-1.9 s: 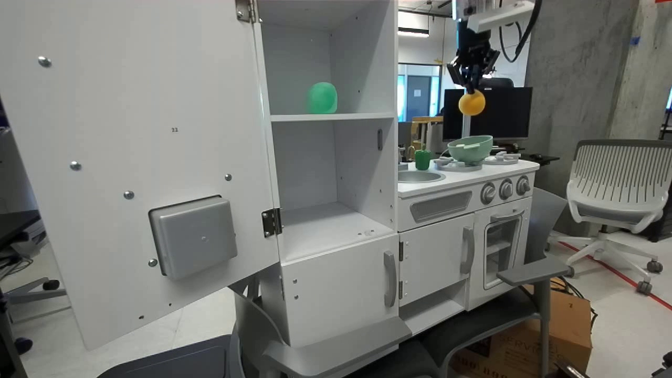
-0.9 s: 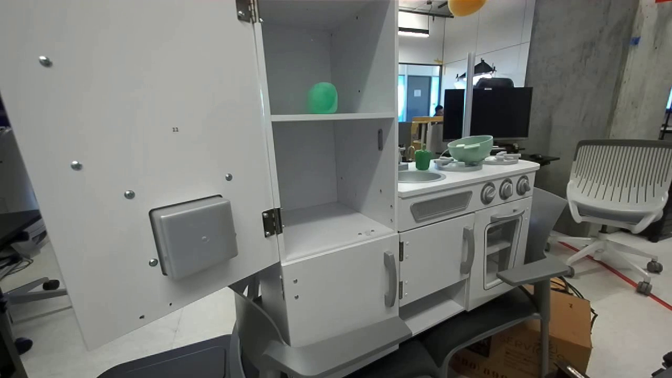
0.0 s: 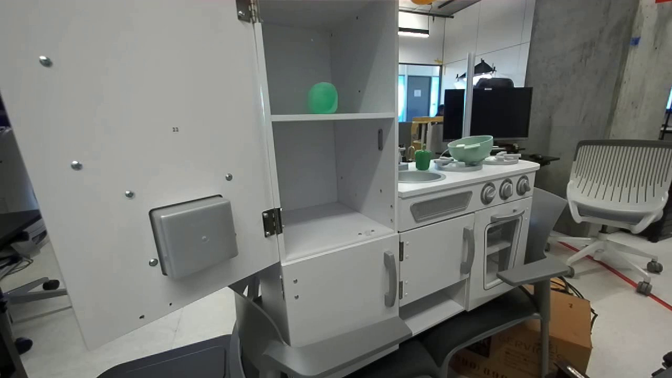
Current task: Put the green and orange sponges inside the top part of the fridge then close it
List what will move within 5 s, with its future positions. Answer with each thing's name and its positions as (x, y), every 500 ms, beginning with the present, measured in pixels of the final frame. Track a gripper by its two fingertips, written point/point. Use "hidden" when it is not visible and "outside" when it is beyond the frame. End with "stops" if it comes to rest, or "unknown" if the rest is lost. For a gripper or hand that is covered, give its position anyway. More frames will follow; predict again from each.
orange sponge ball: (423, 0) hidden (366, 0) (305, 21) (270, 36) (269, 64) (267, 104) stops
gripper: outside outside outside (300, 10)/(297, 10) (266, 23)/(262, 24) (264, 28)/(254, 33) (300, 33)/(269, 50) (300, 31)/(259, 54) outside outside outside

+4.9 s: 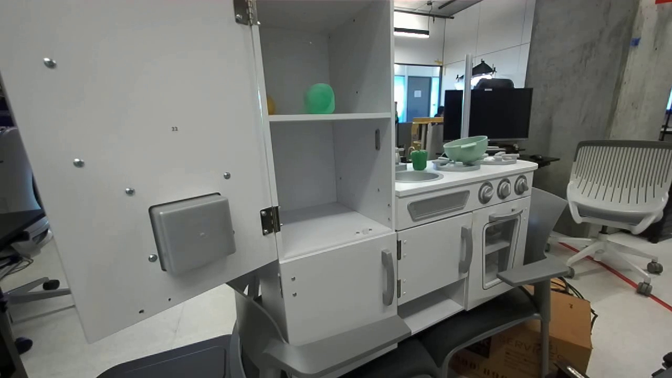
white toy fridge door: (150, 139) (150, 139) (150, 139) (150, 139) (195, 150) (278, 158) (346, 124) (339, 122) (333, 120) stops

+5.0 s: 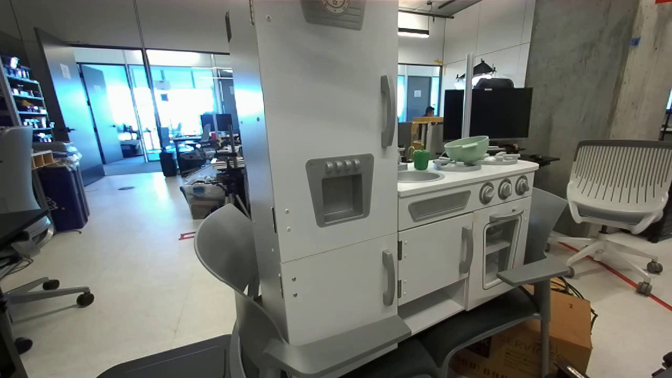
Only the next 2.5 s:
gripper: outside (391, 9)/(367, 12) (371, 58)/(342, 77) (389, 71)/(348, 93) (497, 66)/(456, 80) outside

